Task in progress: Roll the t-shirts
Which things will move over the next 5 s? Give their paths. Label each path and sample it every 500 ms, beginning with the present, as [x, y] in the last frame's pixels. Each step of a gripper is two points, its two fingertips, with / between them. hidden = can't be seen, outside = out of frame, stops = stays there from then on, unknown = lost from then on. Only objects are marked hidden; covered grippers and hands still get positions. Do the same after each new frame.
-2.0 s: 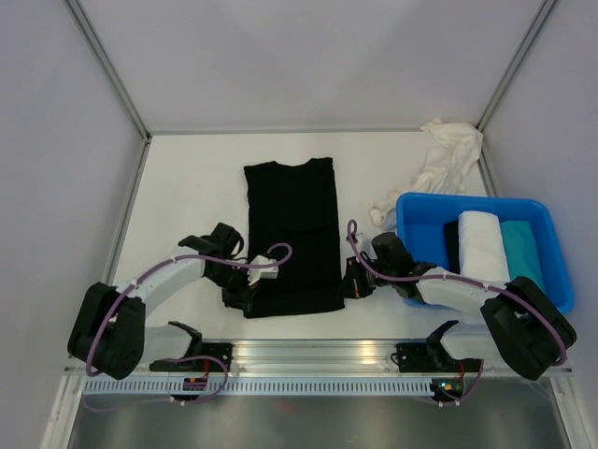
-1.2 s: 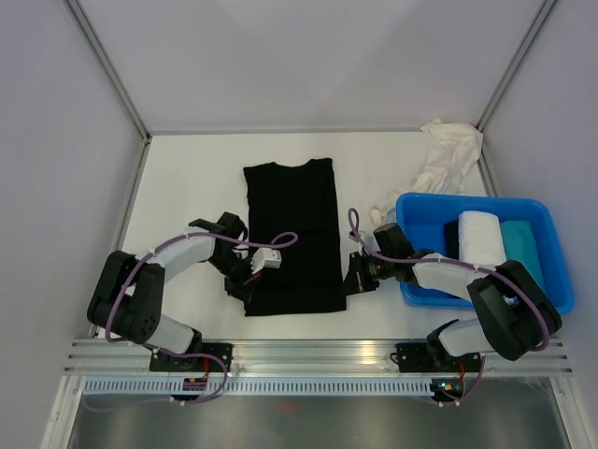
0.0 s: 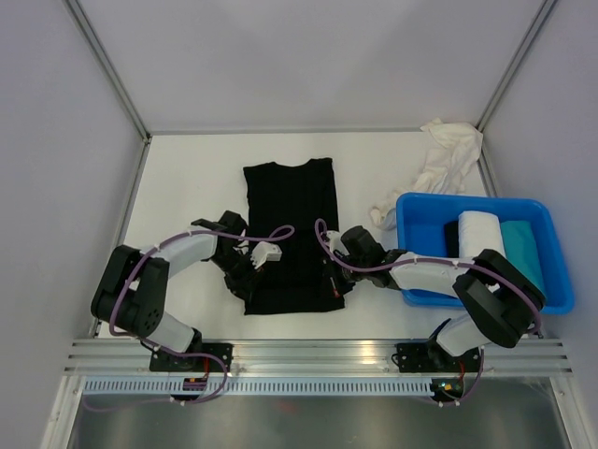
black t-shirt: [293, 239] [293, 236] [292, 237] [291, 236] [290, 239] [288, 243] [287, 250] [287, 253] [289, 249] [289, 246] [288, 241]
robot's left gripper: [251, 298]/[252, 301] [251, 278]/[255, 291] [254, 292]/[254, 312] [251, 299]/[251, 299] [249, 308]/[249, 308] [245, 310]/[245, 310] [244, 314]/[244, 314] [239, 316]/[238, 320] [248, 291]/[247, 308] [252, 299]/[252, 299] [251, 297]/[251, 297]
robot's right gripper: [317, 296]/[317, 296] [320, 289]/[320, 289] [321, 287]/[321, 287] [321, 285]/[322, 284] [326, 278]/[330, 265] [331, 315]/[330, 297] [332, 310]/[332, 310] [332, 308]/[332, 308] [335, 304]/[335, 304] [334, 298]/[334, 298] [334, 283]/[334, 283]

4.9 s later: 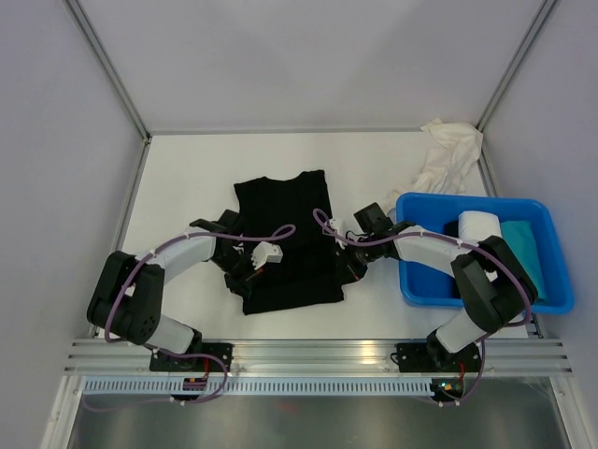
black t-shirt: [288, 242] [287, 238] [288, 237] [288, 236] [288, 236] [288, 235] [288, 235] [285, 238] [282, 249] [284, 256] [286, 254]
robot's left gripper: [251, 297]/[251, 297] [251, 292]/[251, 292] [251, 286]/[251, 287] [243, 263]/[246, 272] [250, 286]/[252, 302] [249, 292]/[249, 294] [248, 294]/[248, 294] [245, 298]/[245, 298] [235, 303]/[235, 303] [232, 306]/[232, 306] [236, 287]/[235, 297]
robot's right gripper: [334, 284]/[335, 283] [338, 268]/[342, 265] [317, 275]/[317, 275] [319, 275]/[319, 275] [321, 274]/[321, 274] [321, 273]/[322, 272] [323, 279]/[328, 263] [331, 296]/[333, 279] [323, 301]/[323, 301] [327, 297]/[327, 297] [333, 295]/[333, 295]

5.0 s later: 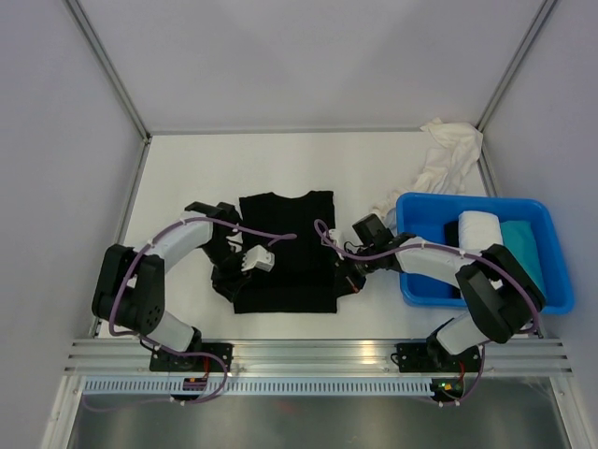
robot's left gripper: [235, 291]/[234, 301] [242, 294]/[243, 302] [241, 306]/[241, 306] [246, 293]/[246, 293] [245, 292]/[246, 293] [241, 282]/[244, 287] [248, 266]/[252, 280] [242, 293]/[244, 307] [244, 298]/[244, 298] [244, 297]/[244, 297] [233, 309]/[233, 309]
robot's right gripper: [332, 295]/[332, 295] [331, 293]/[331, 293] [330, 305]/[330, 305] [335, 293]/[337, 291] [326, 279]/[326, 279] [317, 288]/[317, 288] [318, 285]/[318, 285] [319, 282]/[319, 282] [319, 282]/[325, 270] [330, 303]/[332, 286] [327, 304]/[327, 304]

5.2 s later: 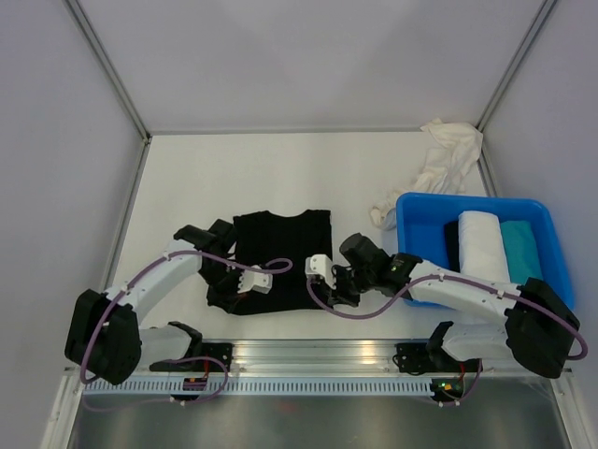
robot's left gripper: [231, 311]/[231, 311] [237, 292]/[237, 300] [242, 278]/[246, 302] [246, 300]/[246, 300] [239, 287]/[239, 287] [242, 285]/[242, 285] [241, 283]/[242, 286] [238, 271]/[242, 278] [235, 250]/[243, 260] [243, 279]/[247, 305] [246, 280]/[247, 290]
robot's right gripper: [328, 302]/[328, 302] [333, 286]/[333, 286] [334, 285]/[334, 285] [332, 288]/[332, 288] [329, 288]/[329, 287] [336, 267]/[339, 264] [306, 277]/[306, 277] [312, 273]/[312, 273] [314, 271]/[314, 271] stops

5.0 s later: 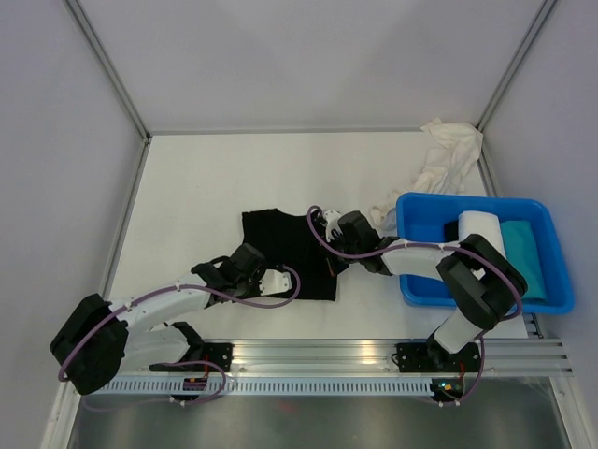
black t-shirt: [288, 256] [288, 256] [285, 260] [282, 266] [276, 276] [279, 277] [278, 275] [280, 281] [280, 278] stops
robot's left gripper: [246, 280]/[247, 290] [247, 284]/[247, 284] [241, 292]/[241, 292] [239, 296]/[239, 296] [233, 304]/[232, 309] [237, 283]/[237, 307] [240, 304]/[240, 307] [234, 298]/[234, 298] [237, 297]/[237, 297] [237, 296]/[237, 298] [236, 281]/[237, 289]
robot's right gripper: [317, 269]/[317, 269] [323, 257]/[326, 251] [326, 306]/[326, 288] [322, 301]/[322, 301] [323, 299]/[323, 299] [327, 292]/[327, 292] [325, 291]/[325, 291] [324, 295]/[324, 294] [325, 278]/[330, 268] [318, 285]/[319, 283] [316, 278]/[316, 278]

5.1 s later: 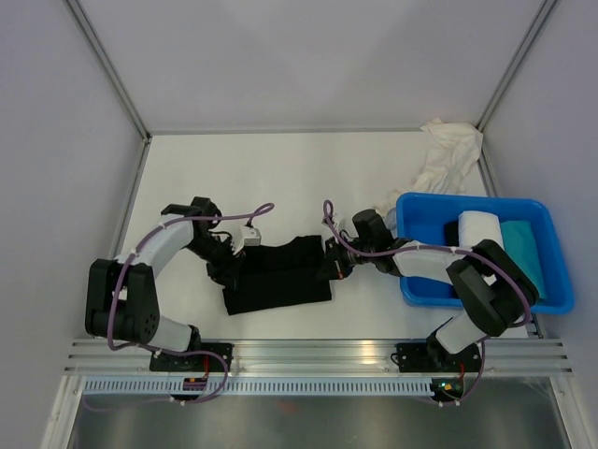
black t-shirt: [277, 275] [277, 282] [277, 286] [279, 282] [280, 280] [281, 279] [280, 279] [276, 286] [272, 286] [273, 297] [276, 298]
robot's left gripper: [237, 283]/[238, 287] [234, 294]/[234, 294] [237, 287]/[237, 287] [227, 249]/[235, 262] [242, 279]/[245, 305] [242, 289]/[243, 296] [241, 294]/[242, 301] [236, 301]/[236, 308] [233, 304]/[233, 311] [233, 299]/[230, 319] [237, 301]/[237, 305]
robot's right gripper: [315, 278]/[315, 278] [313, 305]/[313, 305] [318, 289]/[318, 289] [320, 285]/[320, 285] [319, 284]/[319, 284] [321, 275]/[328, 271] [322, 269]/[328, 252] [317, 313]/[315, 290] [312, 297]/[312, 297] [315, 315]/[315, 315] [318, 311]/[318, 311]

